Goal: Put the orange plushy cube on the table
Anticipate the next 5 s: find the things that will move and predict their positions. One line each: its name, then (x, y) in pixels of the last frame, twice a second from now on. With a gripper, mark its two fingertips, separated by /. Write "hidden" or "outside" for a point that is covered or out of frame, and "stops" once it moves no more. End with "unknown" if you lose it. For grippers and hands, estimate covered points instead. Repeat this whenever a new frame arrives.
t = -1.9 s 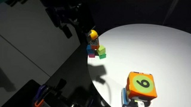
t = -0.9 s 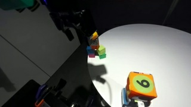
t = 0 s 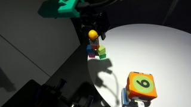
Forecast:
gripper: (103, 40)/(87, 37) (112, 41)/(96, 37) (118, 45)/(103, 39) (125, 49)/(108, 43) (131, 50)/(112, 45) (137, 51)/(117, 46) (137, 51)/(117, 46) (139, 56)/(117, 52) (144, 64)/(120, 60) (149, 72)/(123, 68) (155, 75)/(128, 71)

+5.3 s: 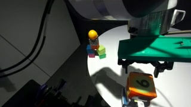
orange plush cube: (141, 86) (141, 86) (142, 87) (141, 86) (139, 80) (135, 72) (131, 62) (130, 55) (128, 51) (124, 50) (123, 52)
gripper: (155, 76)/(128, 73) (155, 80)/(129, 76) (150, 82)/(133, 79) (144, 80)/(136, 78) (141, 74)/(135, 73) (137, 65)/(132, 64) (132, 56)/(127, 55) (131, 49)/(127, 49) (129, 45)/(125, 46) (126, 44)/(123, 44) (124, 46)/(121, 46)

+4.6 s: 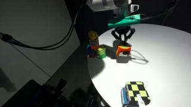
orange plush cube: (124, 49) (123, 52) (121, 55) stops
gripper: (125, 44)/(122, 44) (124, 47)/(122, 47) (123, 50)/(121, 49) (122, 51)/(120, 51) (124, 52)/(119, 52) (127, 51)/(116, 50) (129, 48)/(117, 46) (129, 44)/(117, 42) (130, 39)/(116, 37) (127, 34)/(113, 33) (124, 33)/(108, 31)

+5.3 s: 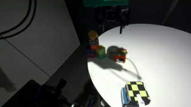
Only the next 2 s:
gripper: (120, 33)/(104, 32) (115, 33)/(96, 31) (109, 32)/(89, 30) (106, 28)/(84, 26) (104, 27)/(82, 25)

